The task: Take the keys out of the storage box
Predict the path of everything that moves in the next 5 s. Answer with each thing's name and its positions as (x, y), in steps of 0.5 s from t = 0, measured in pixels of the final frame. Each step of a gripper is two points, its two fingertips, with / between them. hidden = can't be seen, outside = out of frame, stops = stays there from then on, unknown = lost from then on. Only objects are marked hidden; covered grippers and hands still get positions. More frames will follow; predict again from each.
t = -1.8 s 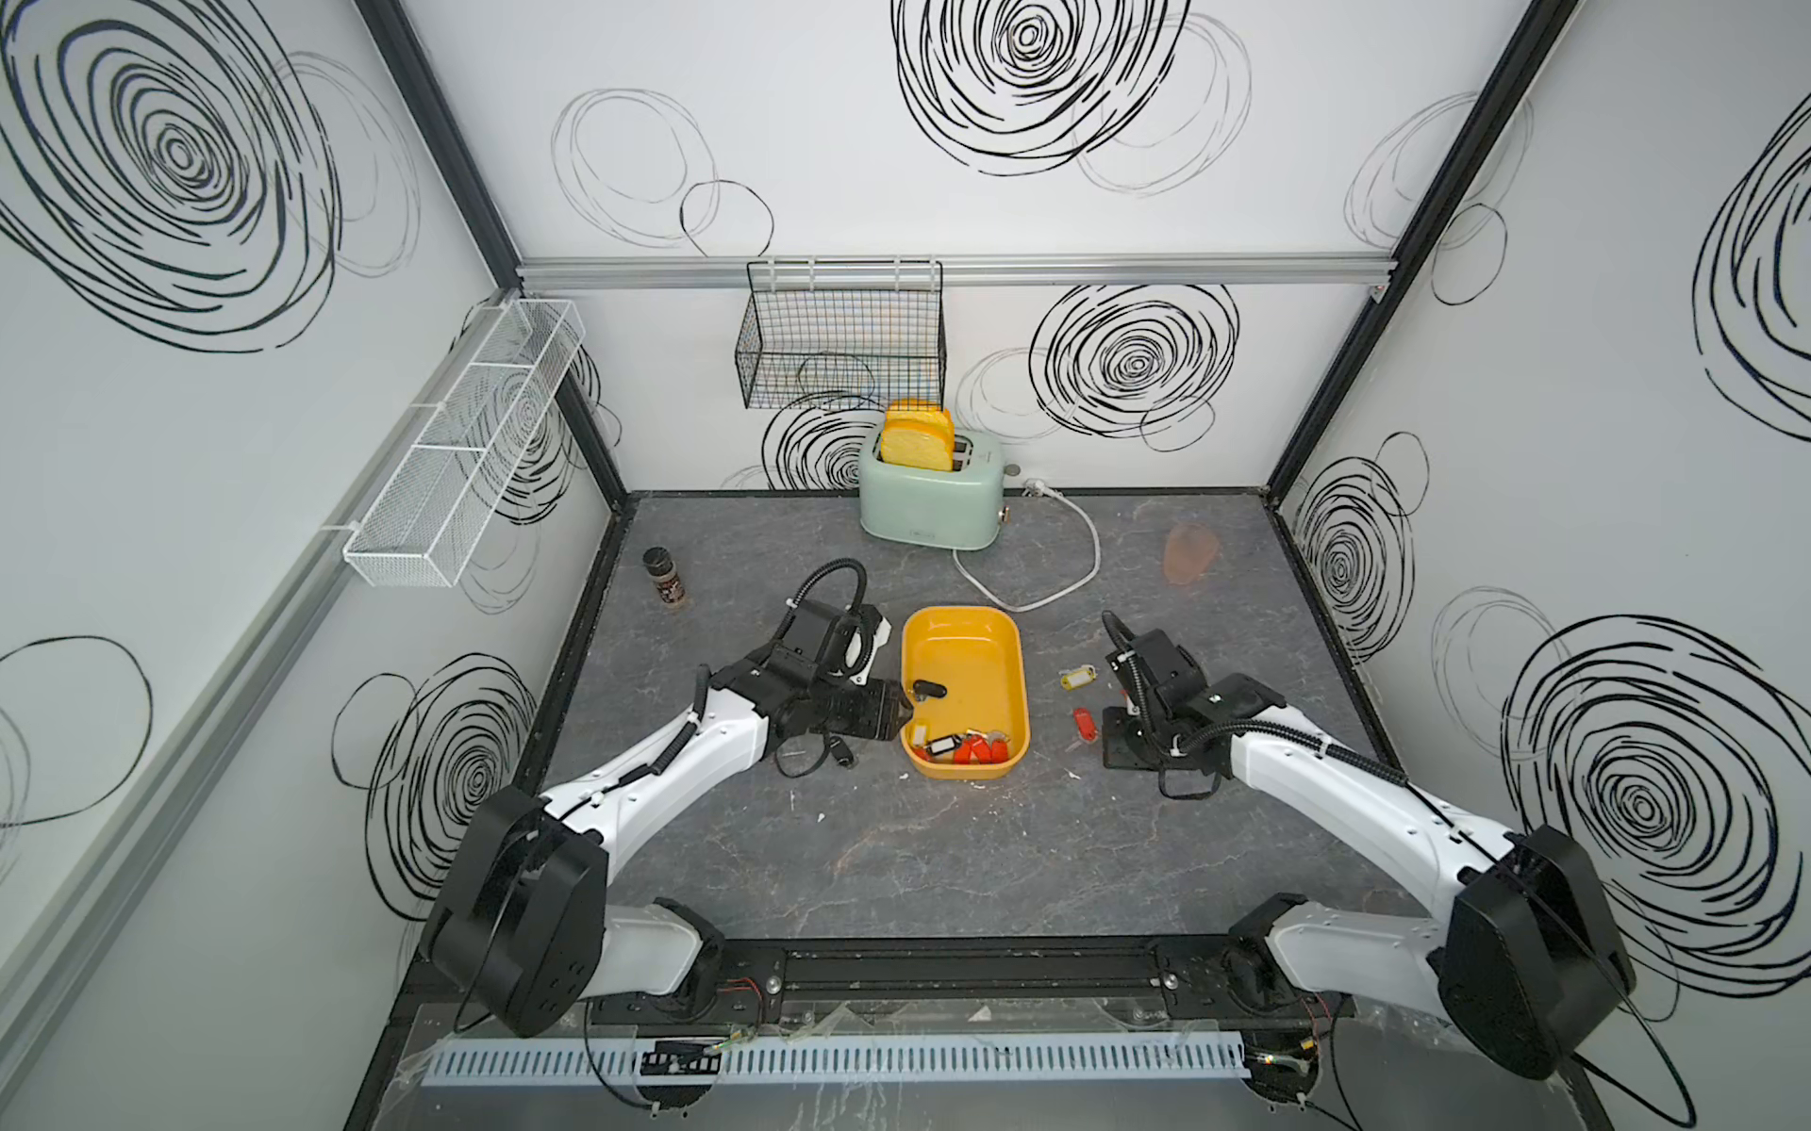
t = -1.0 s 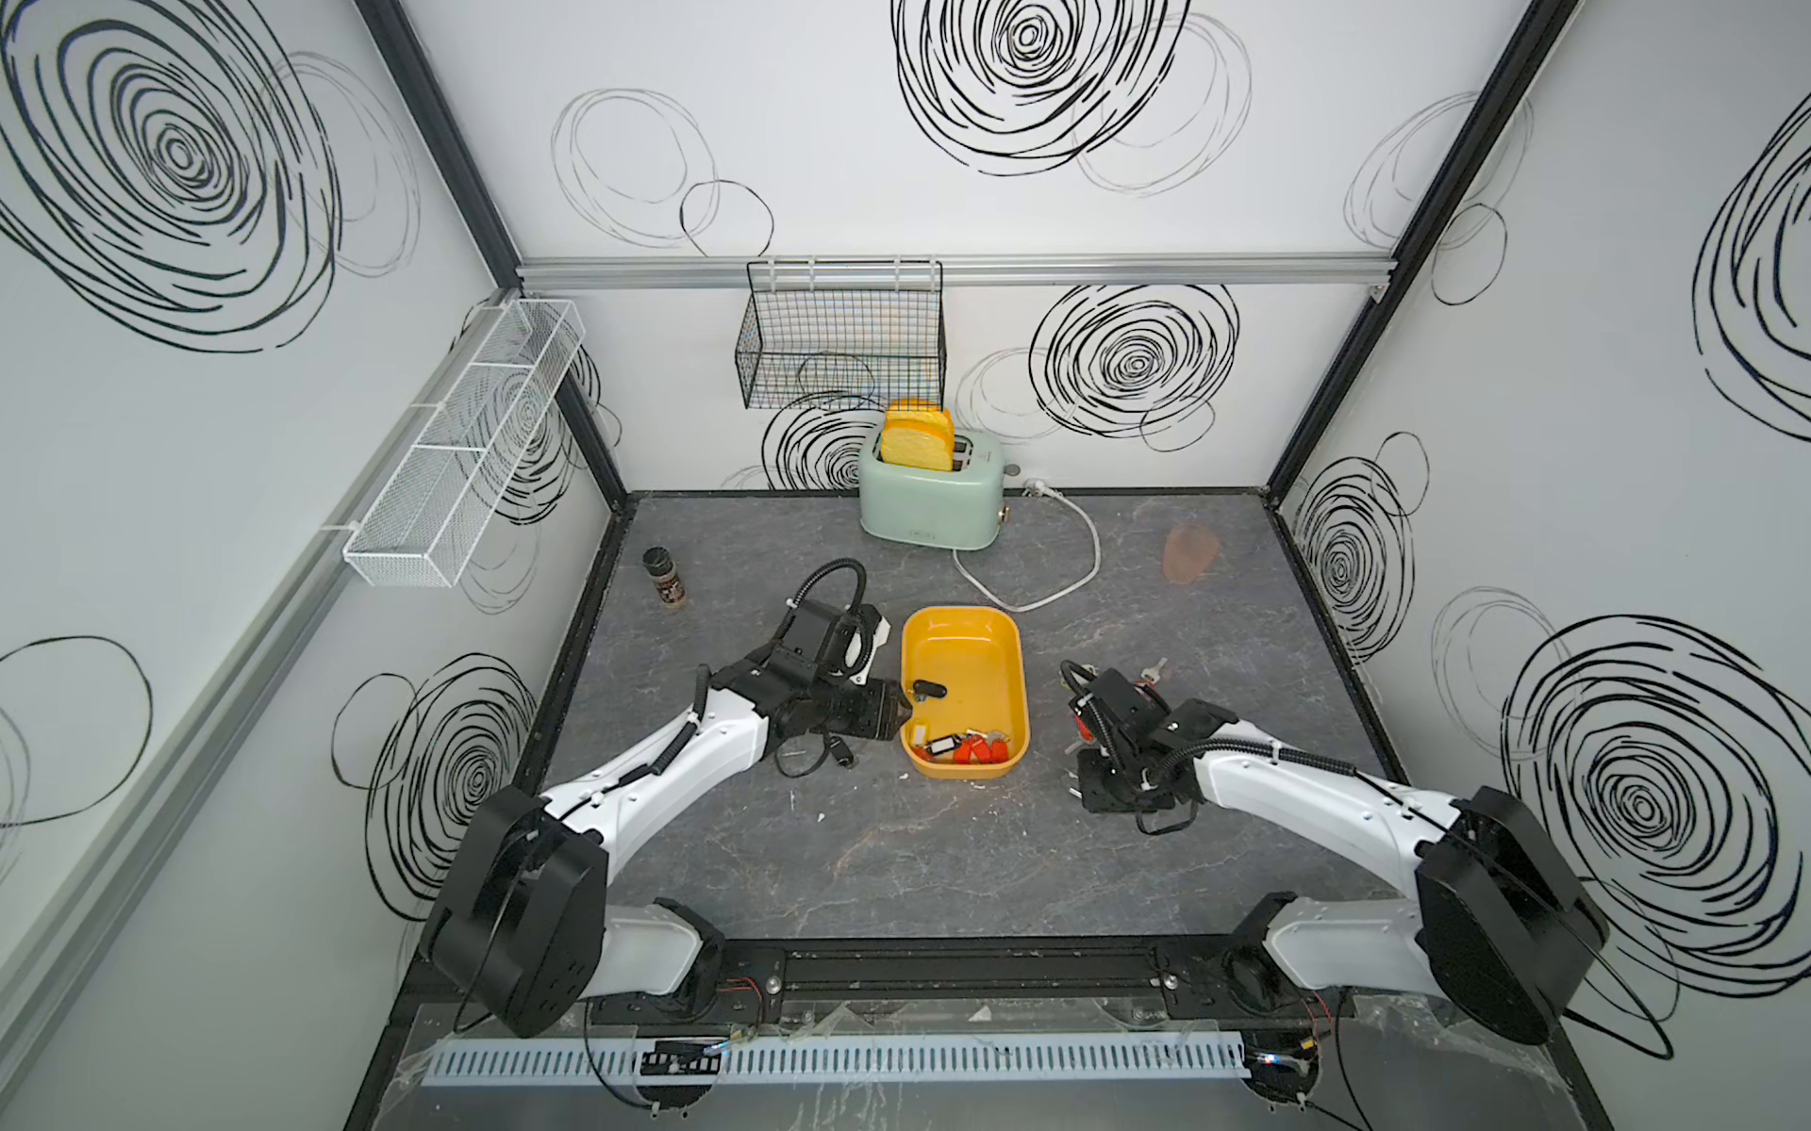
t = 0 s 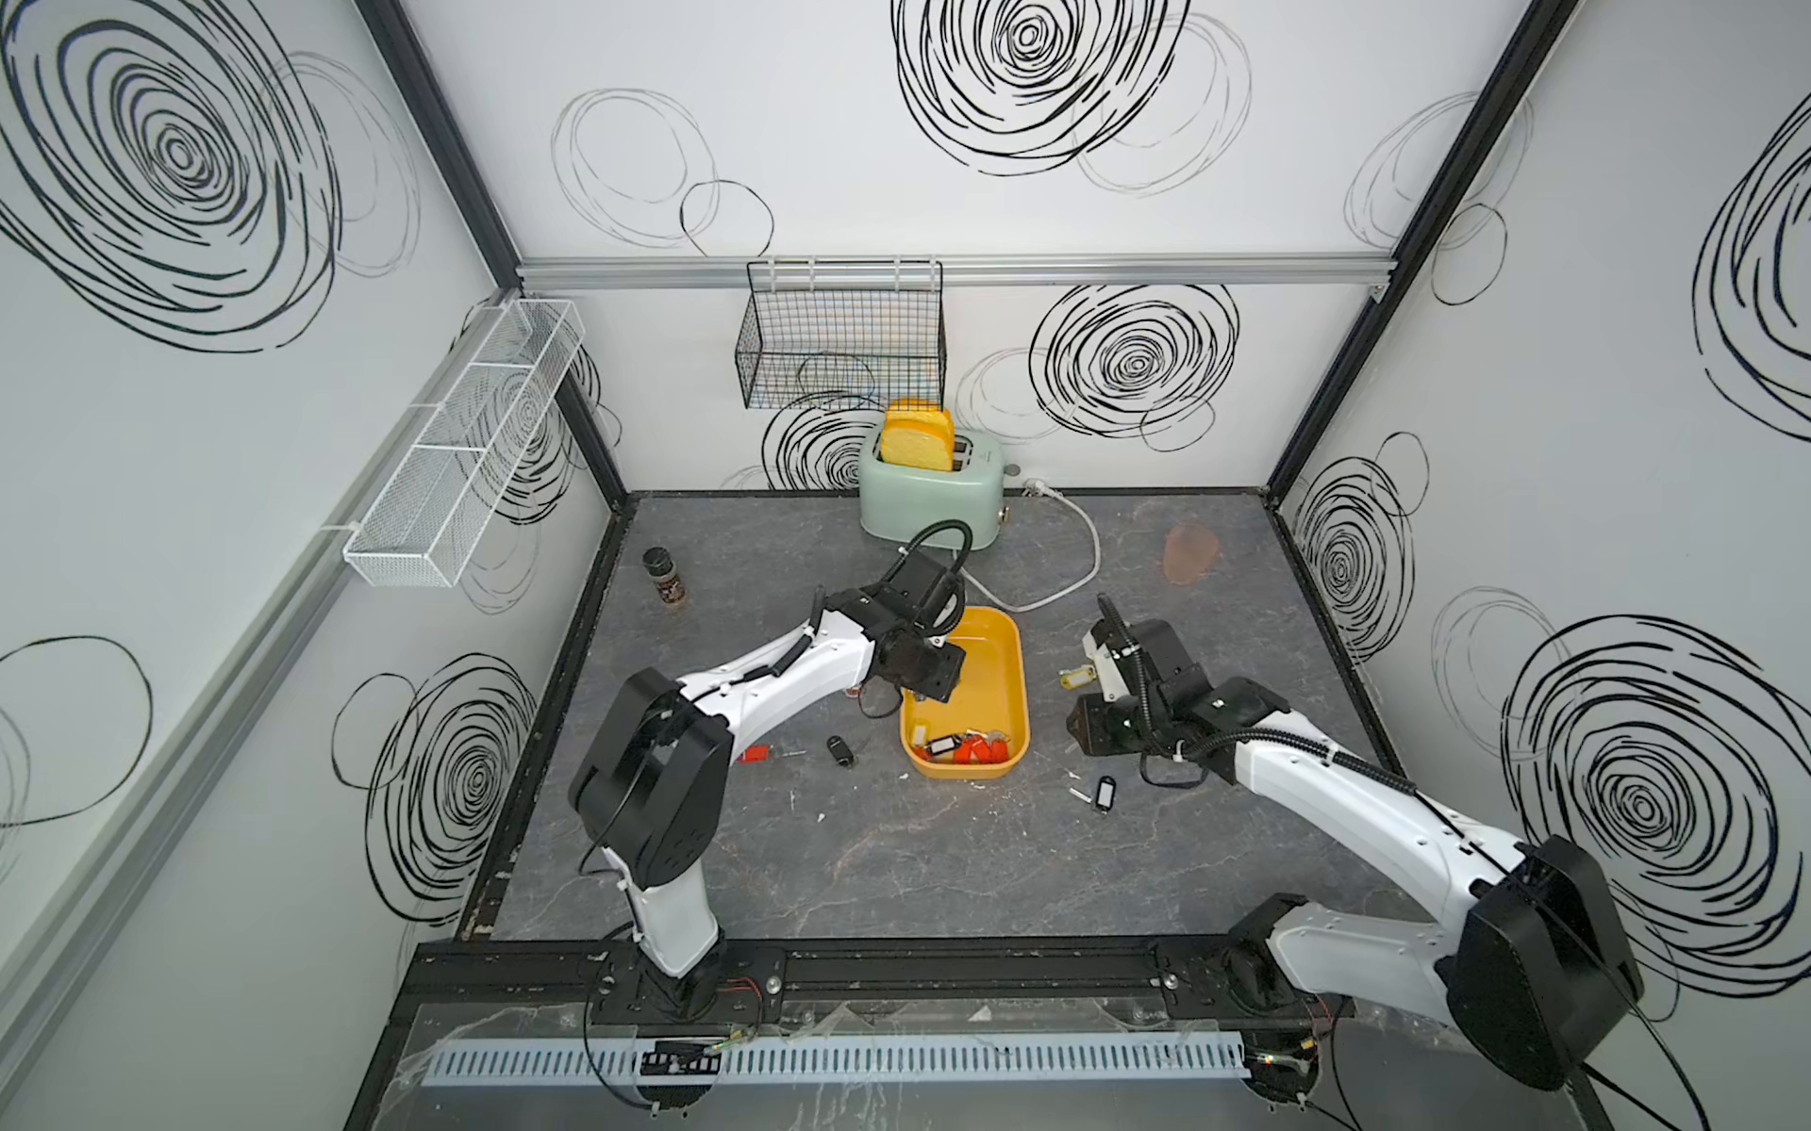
left gripper: (934, 693)/(954, 673) (942, 698)/(965, 684) (934, 696)/(956, 696) (923, 693)/(945, 698) (917, 693)/(940, 701) (924, 698)/(944, 699) (916, 703)/(938, 707) (908, 707)/(931, 715) (912, 710)/(928, 717) (914, 713)/(925, 718) (912, 697)/(934, 705)

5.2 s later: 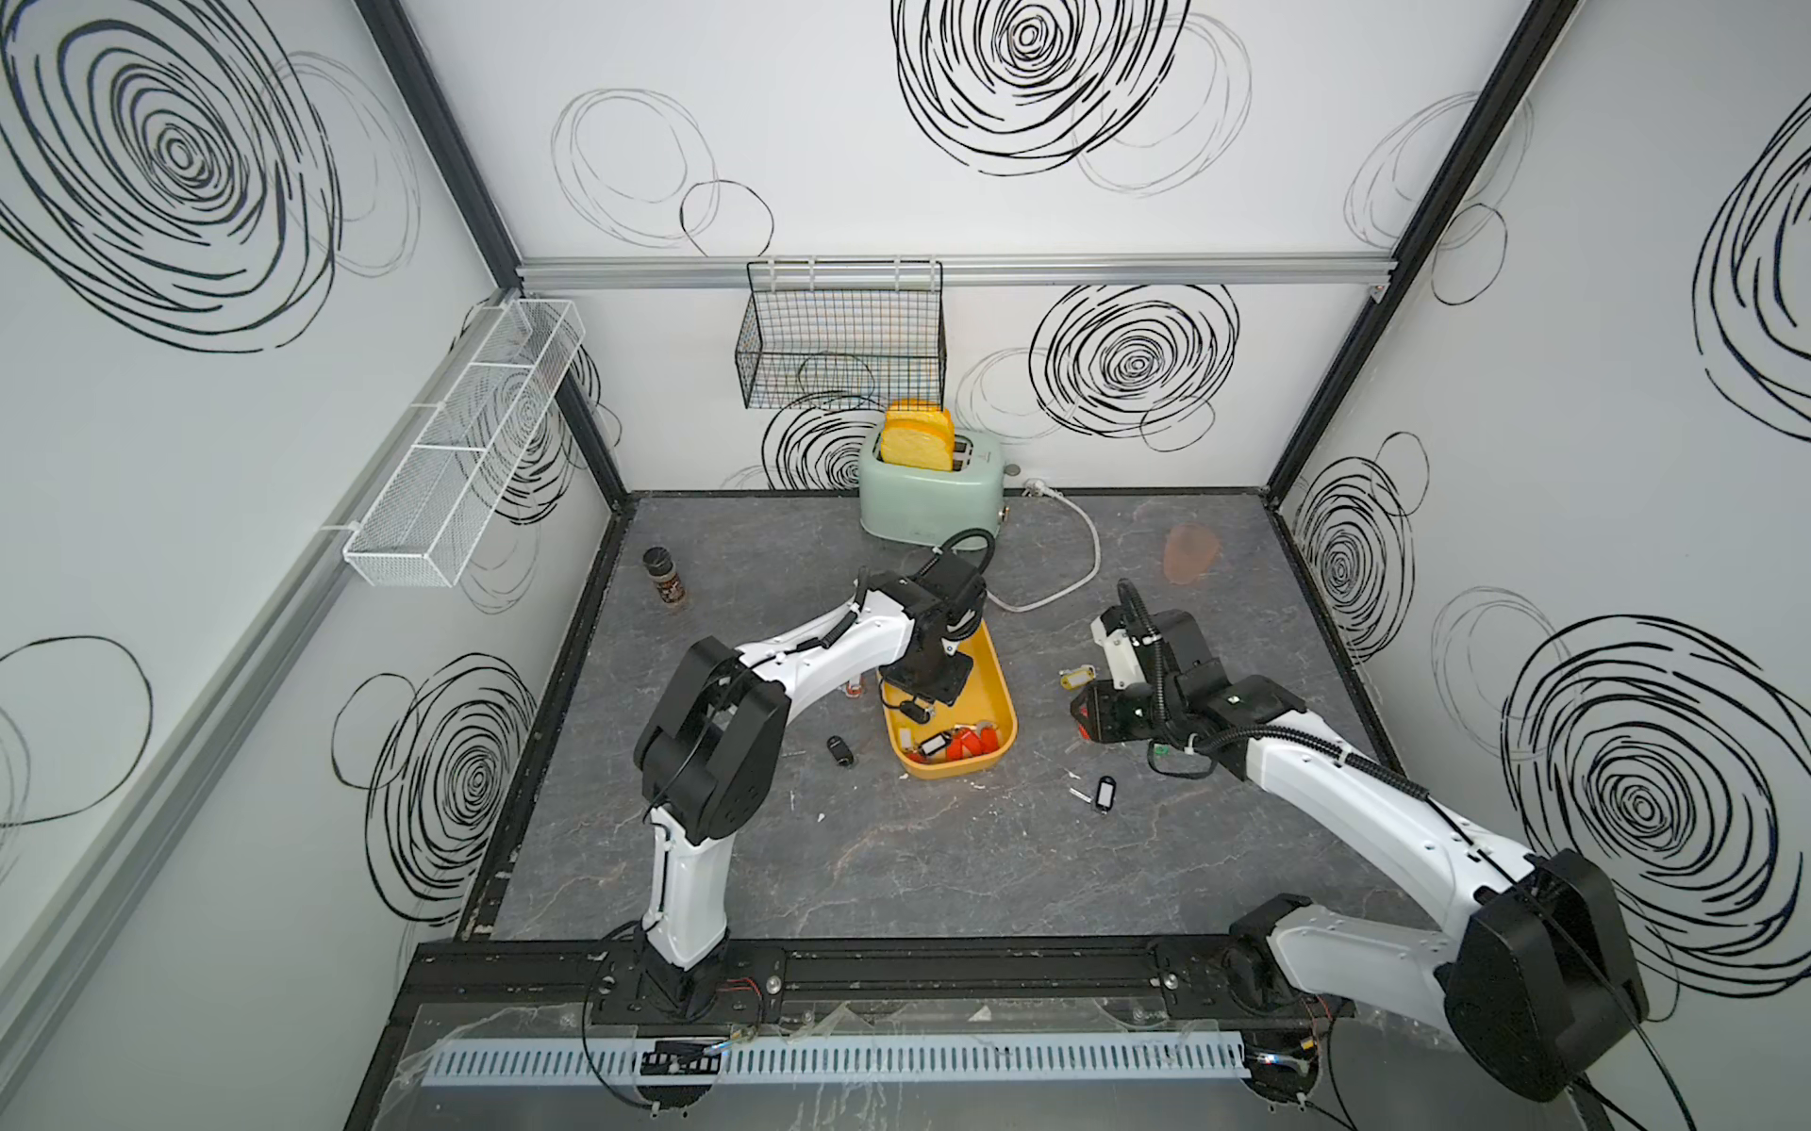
key with plain black tag: (911, 710) (911, 710) (911, 710) hidden hidden hidden hidden (849, 840) stops
left gripper: (911, 687)/(940, 696) (905, 704)/(928, 713) (914, 710)/(923, 713) (931, 681)/(940, 681) (881, 686)/(887, 681) (825, 763)/(831, 757) (835, 821)/(843, 821) (840, 826)/(858, 819) (859, 737)/(865, 720) (886, 637)/(898, 623) (897, 608)/(917, 602)
right gripper: (1075, 721)/(1072, 701) (1075, 721)/(1072, 701) (1075, 721)/(1072, 701) (1070, 718)/(1067, 698) (1027, 718)/(1022, 698) (1017, 716)/(1011, 698) (1016, 715)/(1010, 698) (1013, 715)/(1008, 698) (1010, 719)/(1004, 702) (1005, 731)/(1001, 714) (1005, 752)/(999, 738)

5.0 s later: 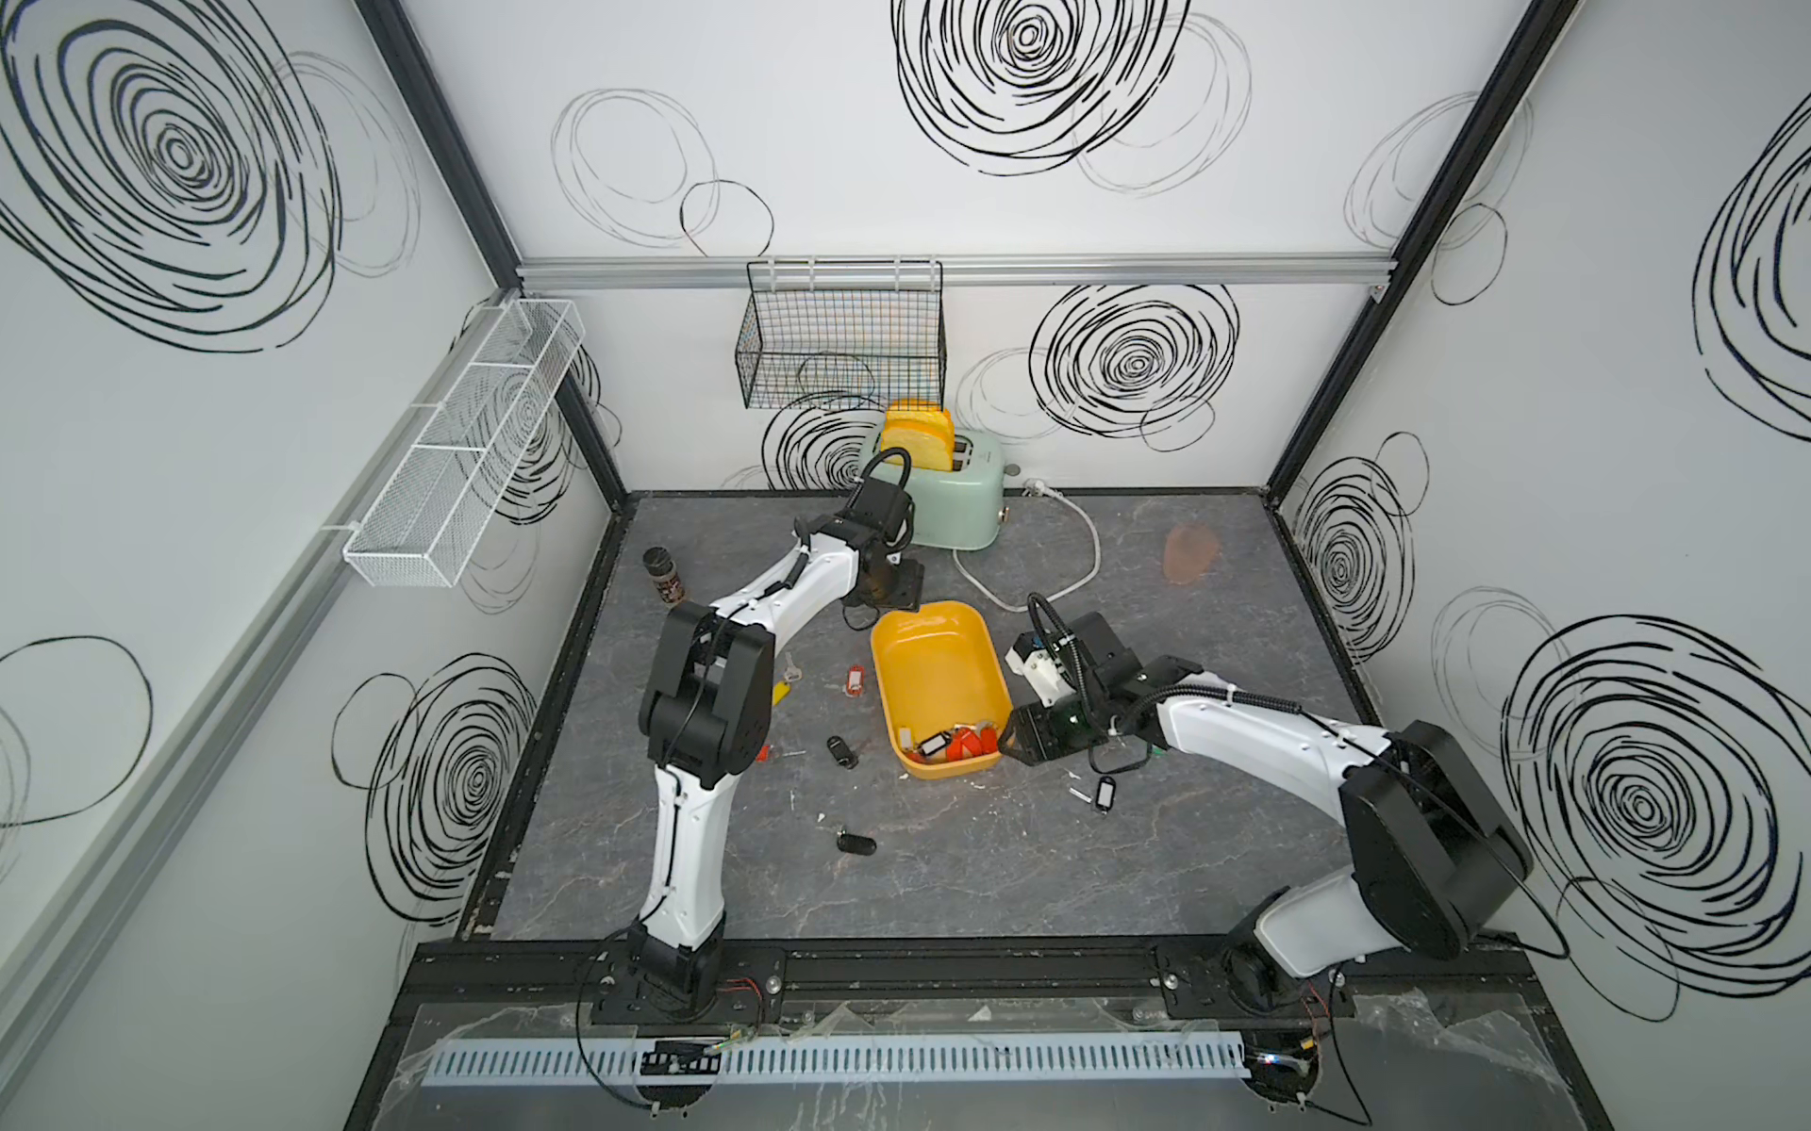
yellow storage box: (942, 690) (945, 701) (970, 724) (984, 718) stops
key with white-labelled black tag: (937, 744) (942, 752) (983, 778) (1008, 765) (1010, 761) (1013, 755) (1016, 748) stops
key with red tag: (985, 738) (990, 744) (1025, 757) (1044, 737) (1041, 729) (1039, 721) (1036, 709) (1033, 698) stops
key with red tag: (971, 741) (976, 749) (1014, 766) (1032, 748) (1030, 741) (1030, 734) (1030, 724) stops
key with red tag: (962, 749) (968, 758) (1006, 779) (1028, 762) (1030, 755) (1032, 747) (1034, 737) stops
left gripper: (897, 608)/(917, 602) (891, 622)/(911, 619) (881, 661)/(899, 647) (881, 678)/(895, 661) (872, 690)/(886, 673) (869, 697)/(881, 679) (869, 699)/(879, 680) (869, 701)/(877, 681) (894, 710)/(903, 693) stops
right gripper: (1005, 752)/(999, 738) (1007, 735)/(1002, 721) (1010, 700)/(1004, 687) (992, 662)/(983, 650) (956, 647)/(945, 636) (985, 662)/(975, 650) (1027, 678)/(1020, 663) (1070, 693)/(1064, 676) (1055, 704)/(1050, 687) (1053, 679)/(1047, 662) (1016, 693)/(1007, 676)

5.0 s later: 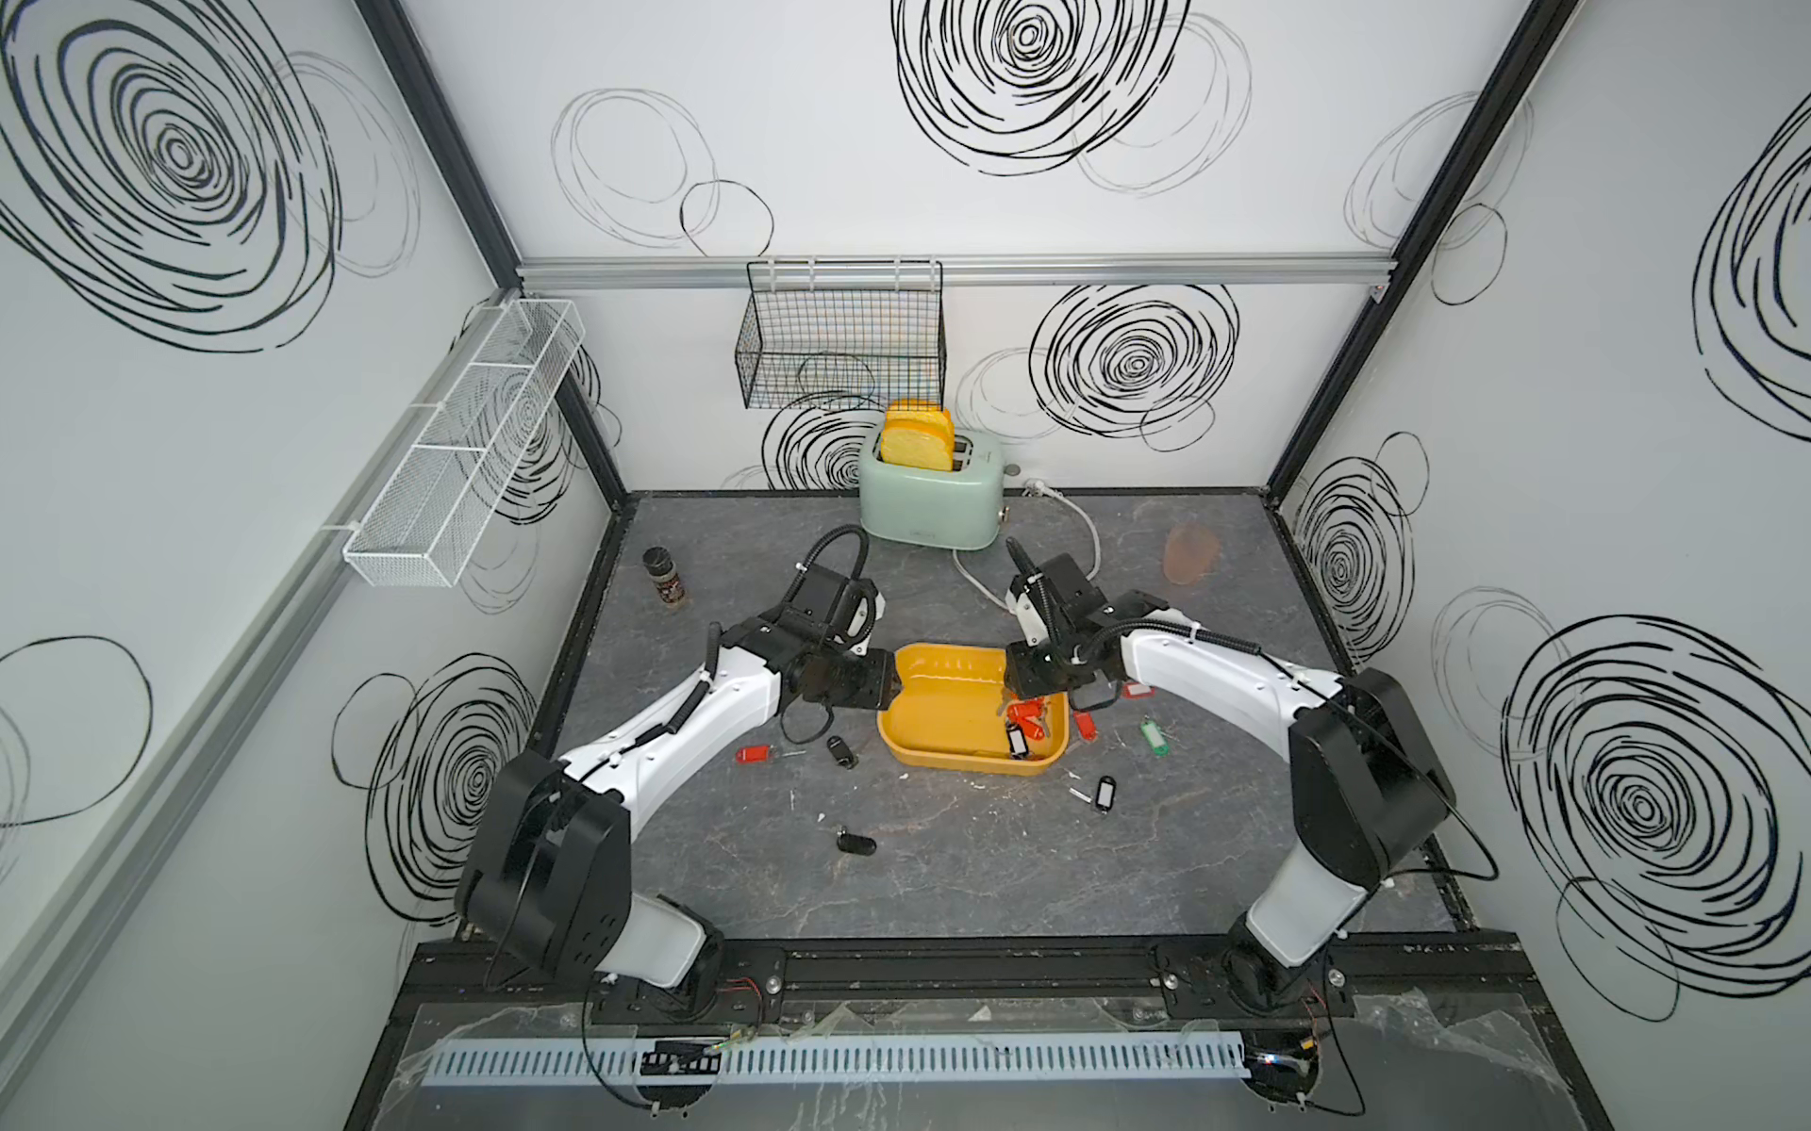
key with red tag: (1027, 696) hidden (1027, 698) (1027, 696) (1024, 684) hidden hidden (1180, 790) stops
left gripper: (888, 701)/(897, 684) (883, 709)/(894, 696) (883, 707)/(894, 698) (883, 706)/(895, 697) (891, 703)/(902, 691) (921, 710)/(929, 696) (953, 714)/(964, 700) (962, 715)/(973, 701) (962, 715)/(973, 701) (972, 714)/(981, 699) (1000, 721)/(1015, 706)
right gripper: (1016, 693)/(1007, 676) (1018, 702)/(1010, 687) (1015, 695)/(1007, 687) (1012, 690)/(1006, 685) (1015, 679)/(1010, 674) (1064, 680)/(1061, 674) (1149, 730)/(1146, 725) (1172, 778)/(1168, 771) (1172, 780)/(1164, 766) (1161, 746)/(1155, 729) (1143, 721)/(1138, 702)

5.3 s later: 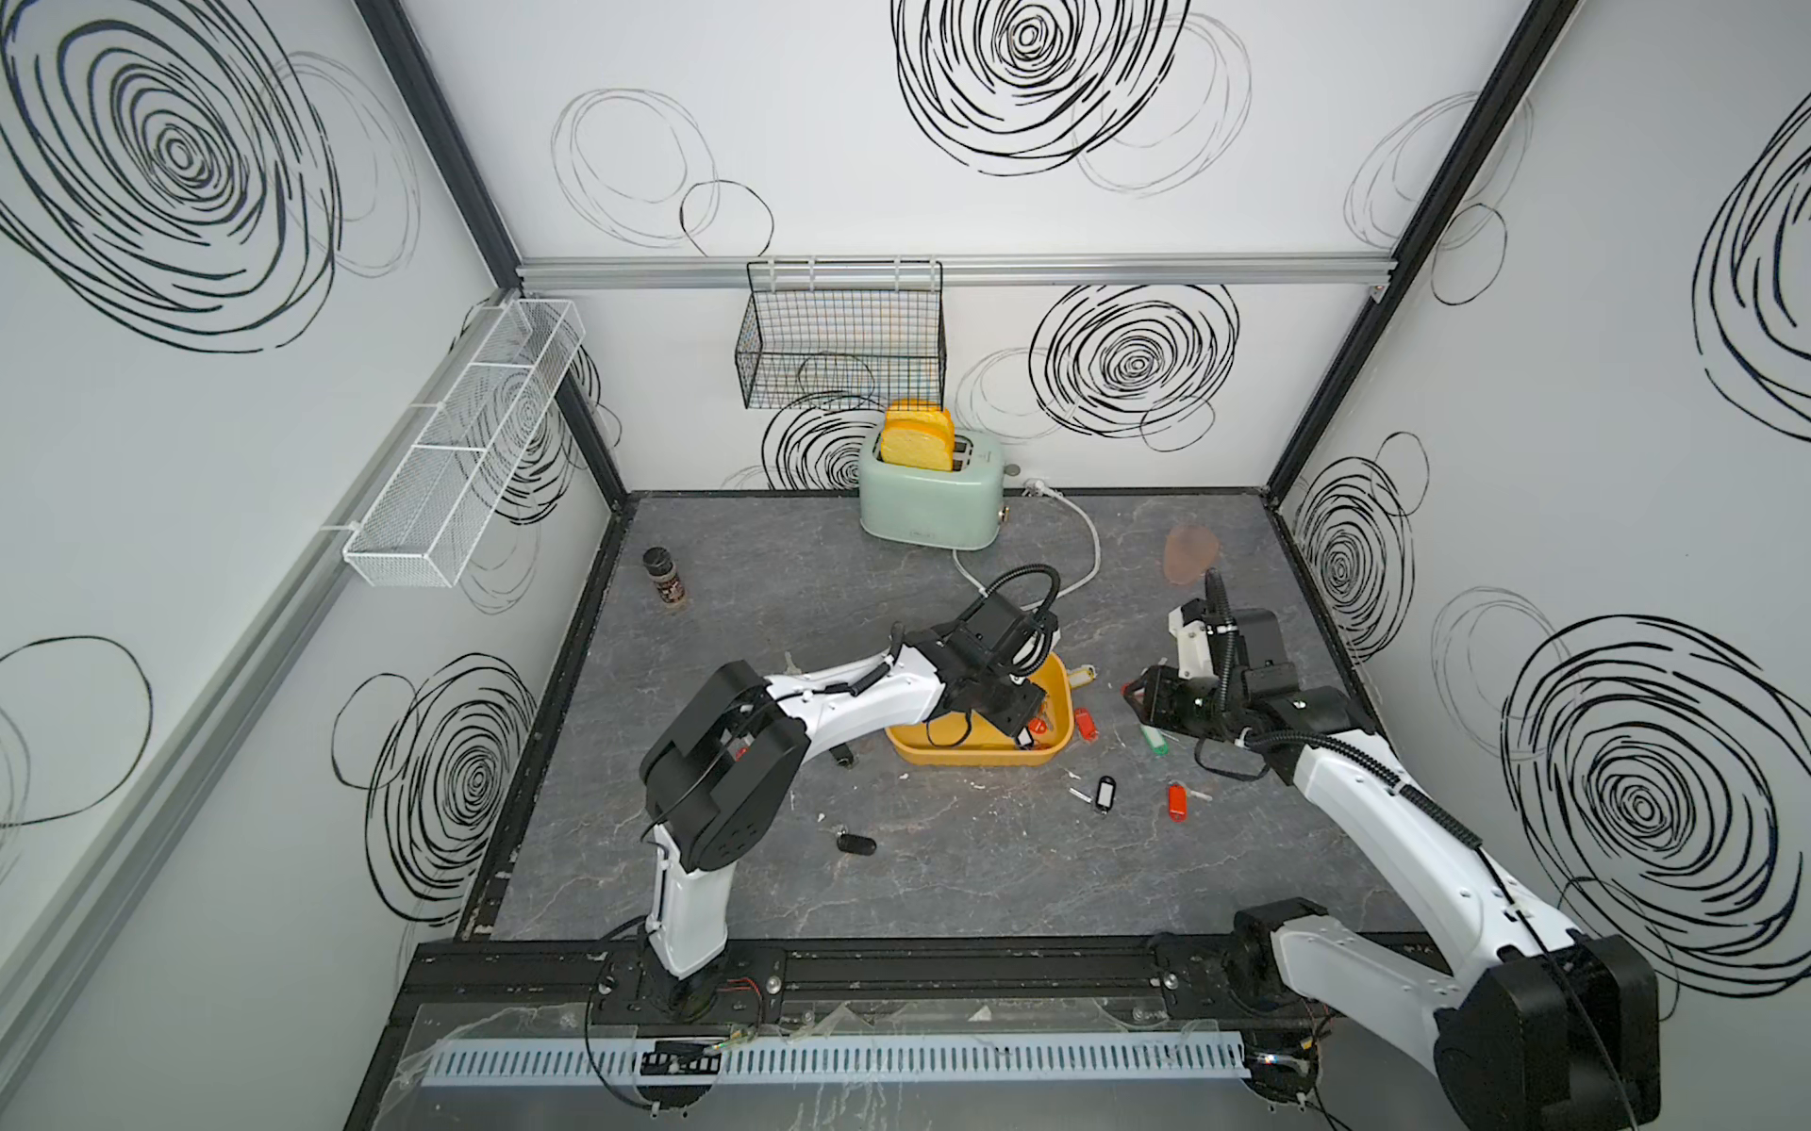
left gripper: (1019, 727)/(1038, 710) (1027, 715)/(1047, 704) (1027, 718)/(1047, 710) (1027, 721)/(1044, 715) (1029, 719)/(1040, 715) (1034, 712)/(1043, 709) (1036, 693)/(1045, 690) (969, 698)/(978, 696) (902, 730)/(910, 728) (834, 763)/(842, 760) (782, 793)/(791, 790)
right gripper: (1132, 704)/(1126, 684) (1132, 704)/(1126, 684) (1135, 704)/(1129, 684) (1135, 704)/(1129, 684) (1135, 704)/(1129, 684) (1134, 703)/(1128, 683) (1129, 700)/(1123, 680) (1118, 696)/(1113, 679) (1110, 697)/(1104, 679) (1101, 698)/(1096, 679) (1095, 698)/(1089, 679)

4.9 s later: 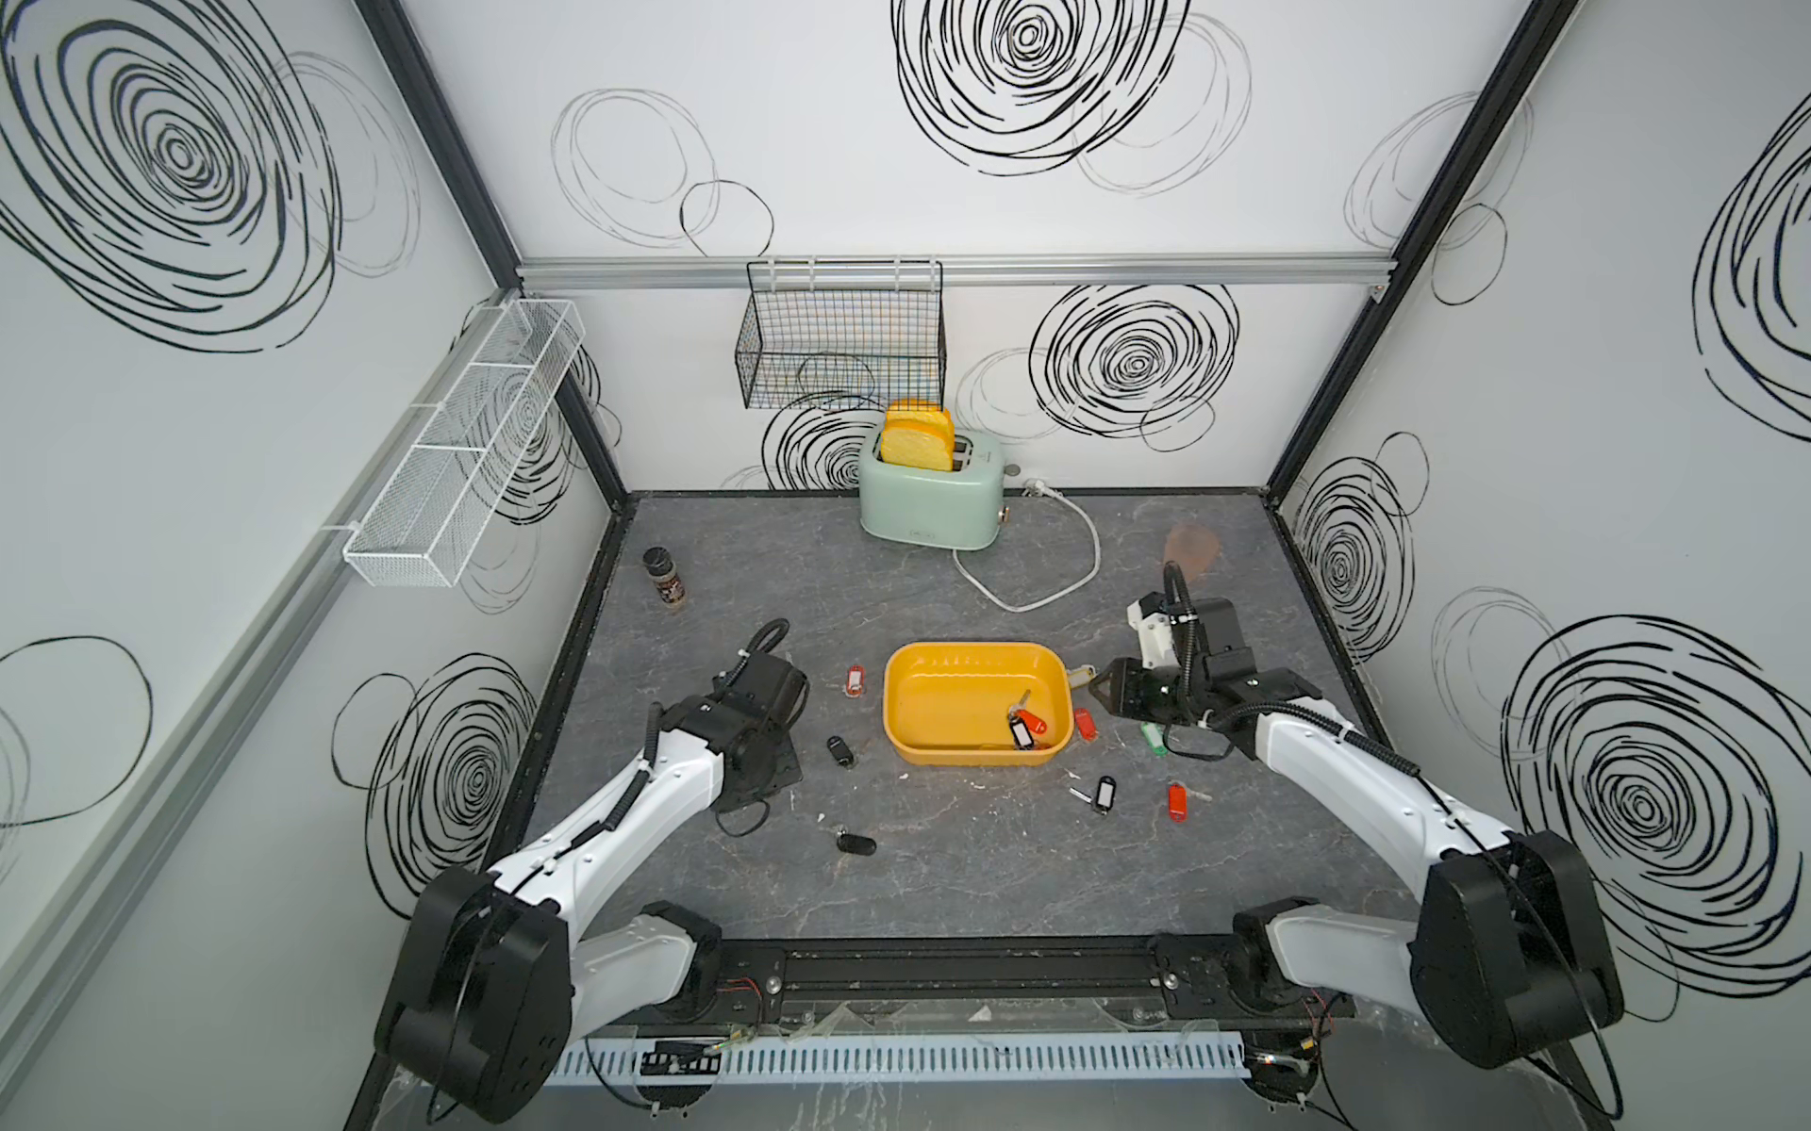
left gripper: (784, 786)/(792, 783) (778, 811)/(787, 809) (775, 817)/(795, 809) (826, 764)/(839, 751) (858, 742)/(868, 726) stops
right gripper: (1095, 698)/(1089, 679) (1095, 698)/(1089, 679) (1089, 696)/(1084, 679) (1046, 675)/(1038, 658) (1025, 697)/(1015, 682) (1020, 718)/(1009, 705) (1020, 720)/(1011, 711) (1019, 717)/(1013, 711) (1019, 714)/(1011, 707) (1019, 713)/(1007, 701) (1016, 729)/(1002, 718)

